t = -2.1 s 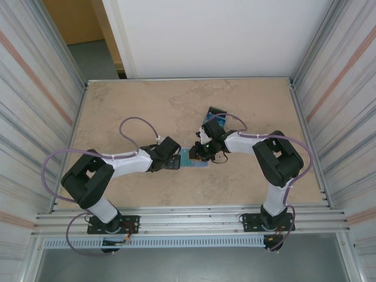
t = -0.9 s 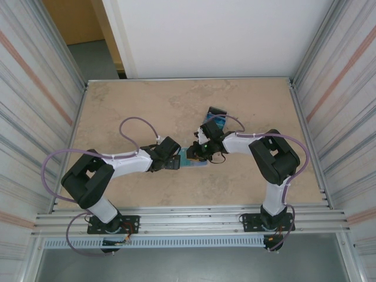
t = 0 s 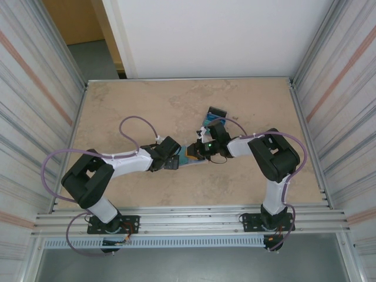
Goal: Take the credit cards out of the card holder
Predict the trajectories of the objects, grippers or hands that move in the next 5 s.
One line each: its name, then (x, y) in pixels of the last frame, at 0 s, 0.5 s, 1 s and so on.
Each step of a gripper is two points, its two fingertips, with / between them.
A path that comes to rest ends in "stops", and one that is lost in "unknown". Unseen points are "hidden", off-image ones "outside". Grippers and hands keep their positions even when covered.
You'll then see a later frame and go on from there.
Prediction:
robot's left gripper: (154, 157)/(174, 159) (154, 157)/(174, 159) (154, 157)/(174, 159) (154, 157)/(174, 159) (154, 157)/(174, 159) (154, 157)/(174, 159) (157, 148)/(177, 150) (160, 151)/(179, 153) stops

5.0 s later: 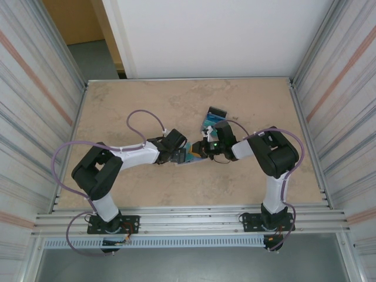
teal credit card: (187, 152) (191, 150) (198, 143) (206, 131) (210, 128) (212, 126) (212, 125) (211, 126) (211, 126) hidden (213, 126)
robot's left gripper: (161, 151)/(180, 152) (160, 150)/(180, 152) (155, 148)/(174, 151) (153, 139)/(174, 142) (145, 141)/(167, 143) (143, 143)/(164, 144) (143, 143)/(164, 144) (143, 144)/(164, 144) (140, 144)/(162, 143) (126, 153)/(146, 146) (121, 158)/(140, 149)
robot's right gripper: (188, 150)/(189, 151) (193, 150)/(194, 150) (199, 145)/(199, 146) (208, 124)/(209, 124) (213, 123)/(213, 122) (215, 119)/(215, 118) (214, 121)/(214, 121) (213, 126)/(214, 124) (209, 121)/(215, 117) (184, 146)/(194, 141) (168, 158)/(179, 152)

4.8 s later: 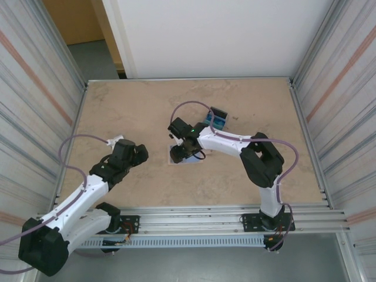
robot's left gripper: (122, 157)/(141, 148) (120, 158)/(139, 149) (121, 158)/(140, 149) (122, 158)/(141, 150) (122, 158)/(141, 149) (126, 155)/(145, 147) (136, 153)/(156, 147) (143, 150)/(163, 147) (143, 148)/(164, 145) (148, 146)/(168, 143) (153, 148)/(172, 145)
robot's right gripper: (173, 157)/(184, 152) (167, 158)/(178, 151) (169, 158)/(177, 153) (174, 155)/(180, 152) (184, 151)/(190, 148) (195, 152)/(201, 150) (200, 151)/(206, 150) (205, 142)/(211, 141) (206, 132)/(206, 132) (186, 138)/(187, 138) (183, 146)/(185, 146)

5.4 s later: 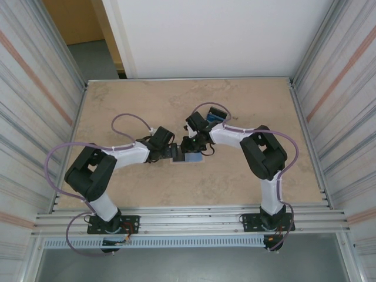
robot's right gripper: (181, 150)/(184, 150) (180, 149)/(183, 150) (180, 150)/(183, 150) (181, 150)/(182, 151) (181, 149)/(182, 150) (183, 149)/(183, 149) (185, 149)/(186, 149) (186, 149)/(186, 149) (188, 150)/(188, 150) stops

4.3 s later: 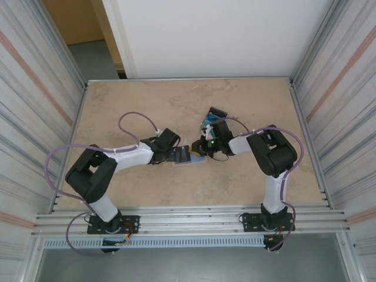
black credit card: (184, 153) (184, 153) (184, 152) (186, 152) (188, 153) (190, 155) (201, 143) (212, 121) (219, 111) (220, 109) (217, 112)
robot's left gripper: (157, 151)/(177, 152) (158, 152)/(177, 152) (159, 152)/(178, 152) (159, 152)/(178, 152) (158, 151)/(178, 152) (157, 151)/(177, 152) (156, 151)/(176, 151) (154, 145)/(175, 144) (150, 146)/(171, 146) (148, 147)/(169, 146) (147, 146)/(168, 145)
robot's right gripper: (188, 150)/(188, 150) (188, 149)/(188, 149) (187, 147)/(188, 148) (183, 149)/(184, 150) (186, 149)/(186, 150) (190, 151)/(190, 151) (200, 140)/(200, 140) (211, 116)/(212, 116) (219, 108)/(220, 108) (220, 103)/(220, 103) (218, 107)/(219, 107)

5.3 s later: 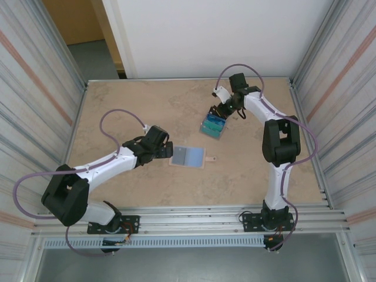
robot's left gripper: (147, 146)/(168, 145) (147, 146)/(168, 145) (142, 146)/(163, 142) (125, 156)/(144, 147) (123, 158)/(142, 149) (123, 159)/(142, 150) (124, 159)/(143, 150) (123, 158)/(142, 148) stops
robot's right gripper: (218, 109)/(218, 109) (216, 113)/(219, 110) (211, 110)/(218, 107) (186, 141)/(197, 138) (167, 157)/(180, 152) (168, 158)/(181, 153) (169, 159)/(180, 154) (172, 161)/(183, 156) (172, 159)/(183, 154) (173, 162)/(183, 157) (177, 160)/(183, 157)

